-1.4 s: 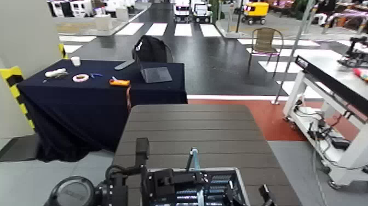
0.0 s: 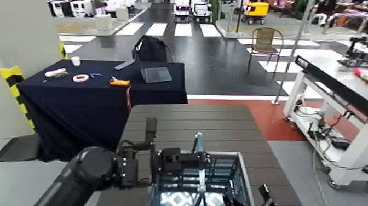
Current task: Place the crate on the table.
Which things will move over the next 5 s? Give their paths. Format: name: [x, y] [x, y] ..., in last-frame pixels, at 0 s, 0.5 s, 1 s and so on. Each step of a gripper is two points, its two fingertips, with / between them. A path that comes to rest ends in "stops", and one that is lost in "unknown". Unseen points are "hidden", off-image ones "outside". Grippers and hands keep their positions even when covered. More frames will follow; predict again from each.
blue plastic crate with handle: [198, 186] [201, 176] [201, 166] [203, 167] stops
robot's left gripper: [212, 158]/[212, 158] [214, 145]/[215, 145] [212, 134]/[212, 133] [211, 134]/[212, 134] [213, 137]/[214, 136] [207, 142]/[214, 134] [199, 145]/[209, 133] [181, 137]/[195, 129] [153, 136]/[174, 131] [130, 147]/[157, 146] [113, 164]/[144, 163]

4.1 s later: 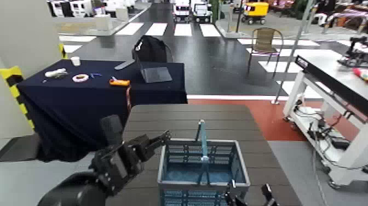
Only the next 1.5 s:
robot's left gripper: [148, 137]/[170, 134] [127, 151]/[154, 149] [111, 166]/[143, 165] [99, 175]/[136, 174]

